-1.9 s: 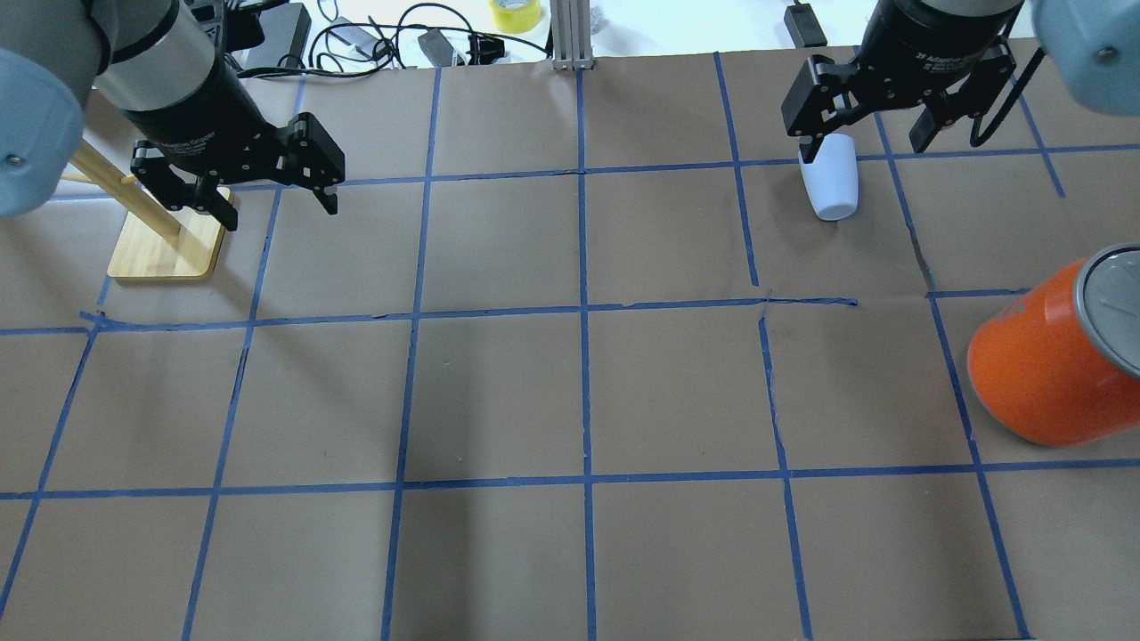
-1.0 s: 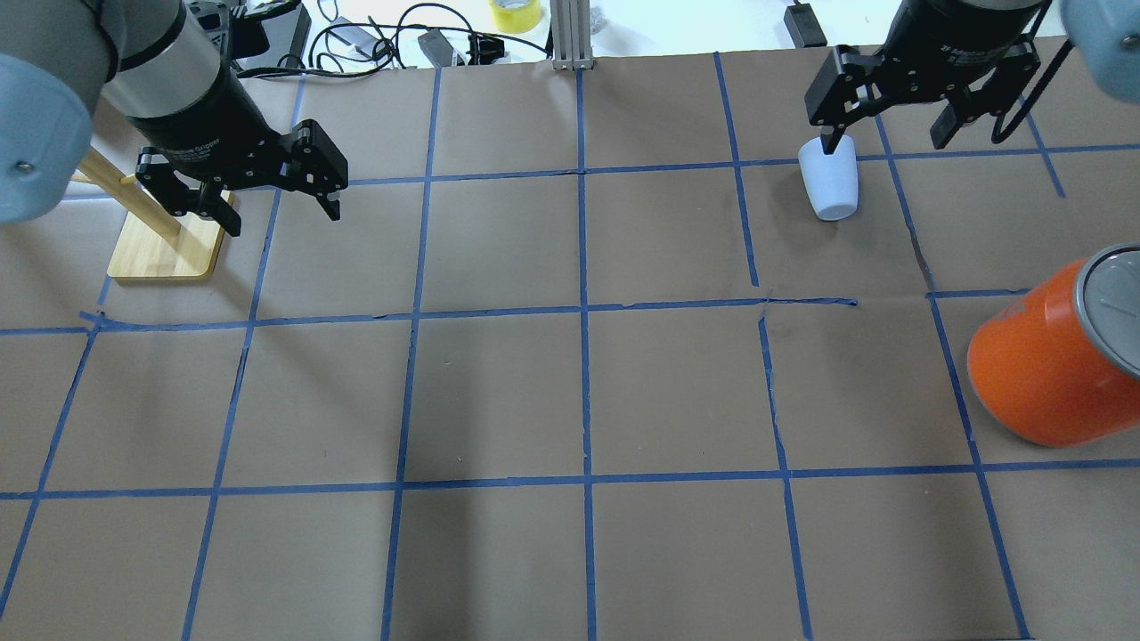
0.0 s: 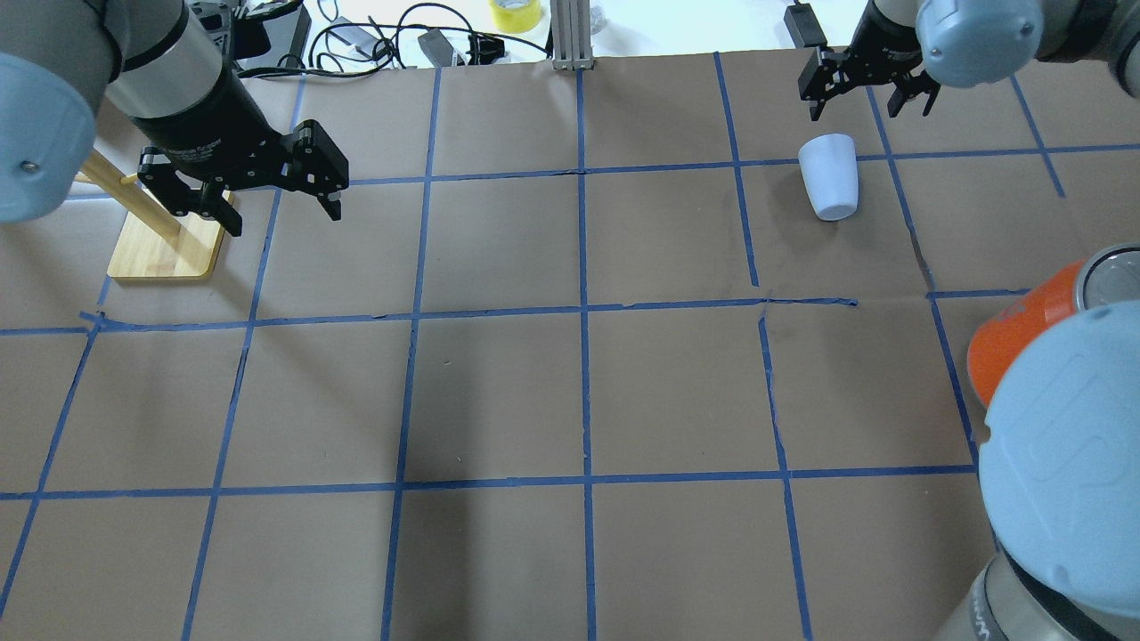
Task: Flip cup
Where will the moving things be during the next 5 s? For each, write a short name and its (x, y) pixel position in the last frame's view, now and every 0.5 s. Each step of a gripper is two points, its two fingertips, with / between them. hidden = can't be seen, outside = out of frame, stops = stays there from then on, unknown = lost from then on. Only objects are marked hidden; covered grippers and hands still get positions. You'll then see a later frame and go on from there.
pale blue cup: (830, 176) (830, 176) (830, 176) (830, 176) (830, 176) (832, 177) (835, 171) (763, 165) (663, 198) (606, 234) (577, 255)
robot's right gripper: (819, 115)/(890, 112) (820, 132)/(884, 127) (813, 147)/(874, 143) (805, 163)/(863, 159) (799, 173)/(855, 170) (810, 178)/(840, 176) (818, 171)/(835, 170) (749, 163)/(766, 158) (635, 197)/(649, 188) (575, 240)/(587, 228) (540, 275)/(548, 261)

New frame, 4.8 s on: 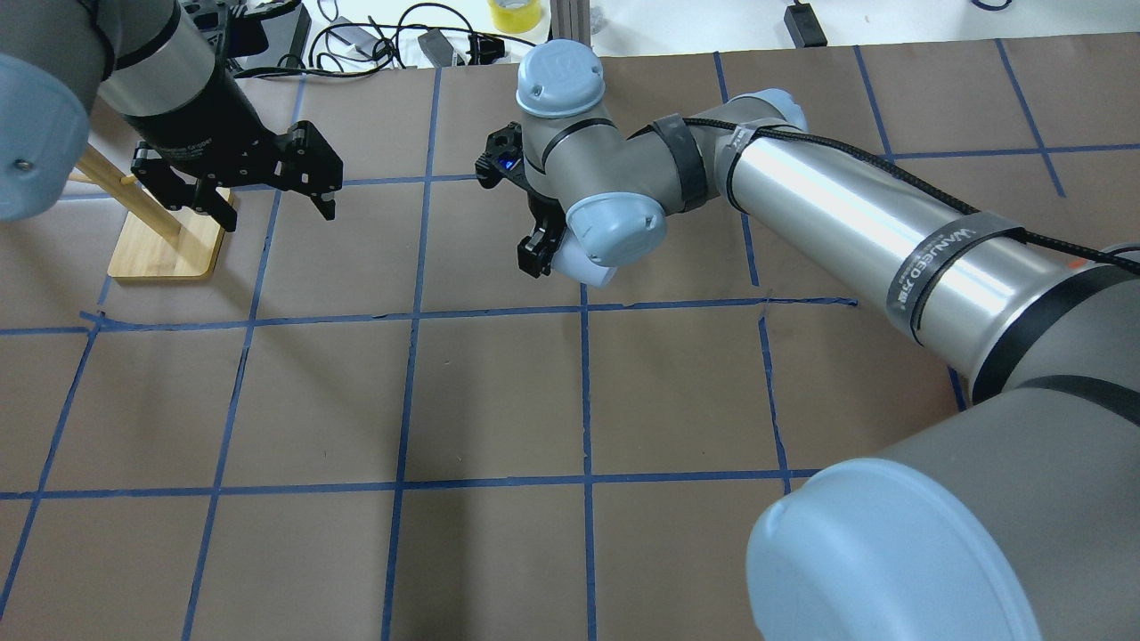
pale blue cup: (577, 255) hidden (547, 271) stops
robot's left gripper: (238, 224)/(328, 212) (238, 225)/(328, 213) (239, 227)/(329, 215) (240, 229)/(330, 217) (240, 228)/(330, 217) (241, 229)/(331, 217) (242, 229)/(331, 218) (243, 230)/(332, 218) (250, 233)/(338, 220) (306, 242)/(382, 226) (366, 251)/(431, 233)
robot's right gripper: (552, 262)/(562, 248) (534, 288)/(538, 272) (528, 285)/(528, 269) (528, 289)/(528, 273) (531, 295)/(531, 279) (531, 299)/(531, 277) (527, 309)/(528, 264) (517, 295)/(521, 246) (527, 253)/(537, 200) (572, 213)/(596, 154) (643, 174)/(694, 122)

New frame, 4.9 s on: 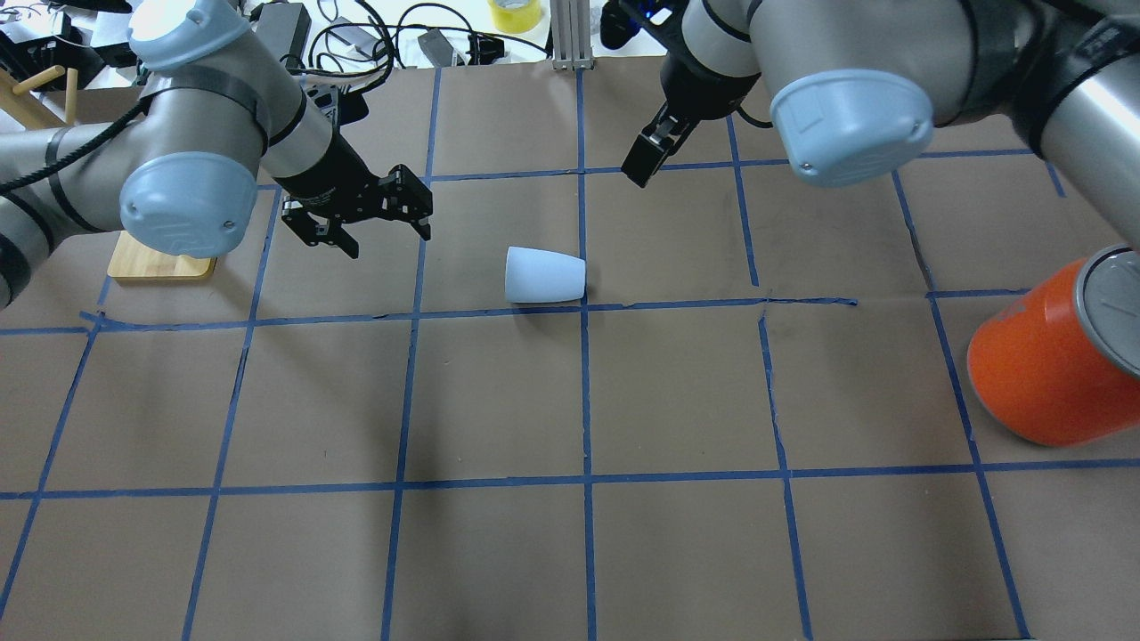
pale blue cup: (545, 276) (545, 276) (545, 276) (545, 276) (544, 275) (514, 258) (452, 227) (376, 194) (332, 191) (322, 204) (326, 210)
robot's left gripper: (358, 251)/(424, 234) (419, 255)/(477, 233) (471, 260)/(523, 235) (496, 271)/(547, 248) (519, 271)/(556, 253) (522, 237)/(536, 230) (480, 207)/(484, 206) (404, 162)/(408, 162) (338, 169)/(342, 168) (342, 188)/(346, 188) (336, 193)/(351, 192)
robot's right gripper: (637, 178)/(686, 124) (719, 151)/(795, 115) (753, 122)/(845, 109) (784, 137)/(884, 131) (790, 132)/(893, 135) (793, 130)/(896, 133) (795, 128)/(899, 131) (828, 128)/(935, 131) stops

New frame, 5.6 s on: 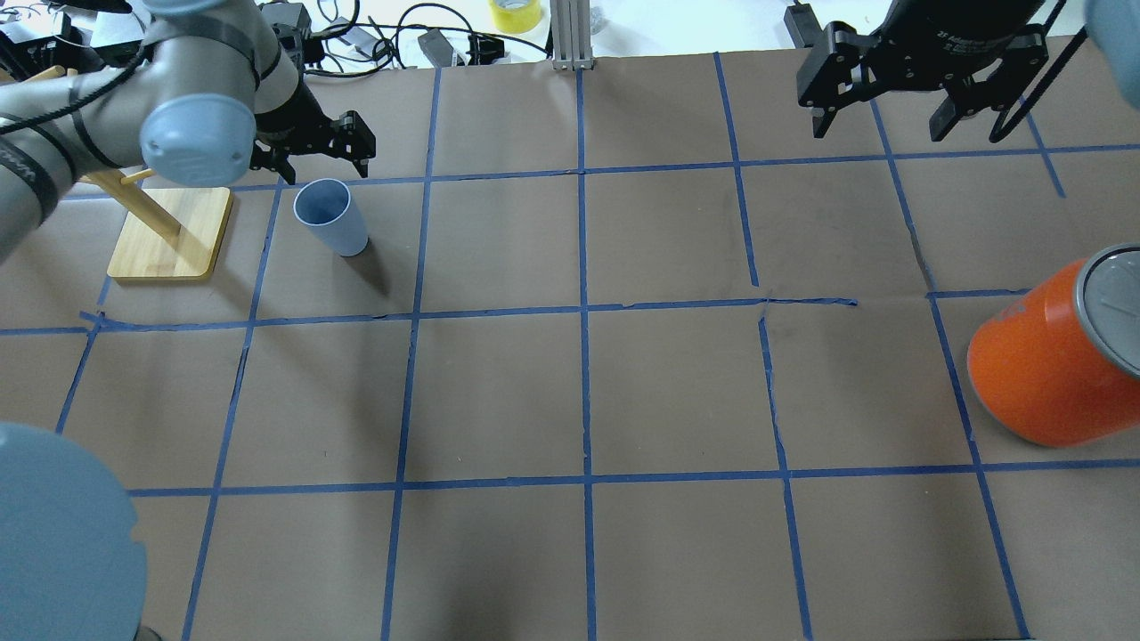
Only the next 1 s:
robot's left gripper: (293, 177)/(360, 170) (238, 164)/(320, 155) (240, 185)/(328, 176)

